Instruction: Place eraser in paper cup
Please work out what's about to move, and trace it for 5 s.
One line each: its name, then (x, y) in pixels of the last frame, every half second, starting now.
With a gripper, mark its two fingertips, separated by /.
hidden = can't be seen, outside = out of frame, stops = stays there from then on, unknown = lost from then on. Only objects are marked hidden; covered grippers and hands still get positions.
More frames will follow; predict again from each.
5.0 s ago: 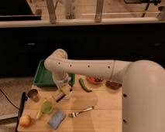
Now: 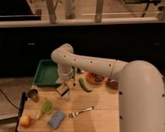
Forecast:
robot's right gripper: (67, 88)/(66, 87) (67, 88)/(66, 88) (67, 88)/(66, 88) (67, 88)/(66, 88) (67, 88)/(66, 88) (67, 89)/(66, 88) (67, 89)/(66, 88) (67, 89)/(66, 88) (67, 89)/(65, 88) (70, 92)/(61, 87) (73, 94)/(58, 86)

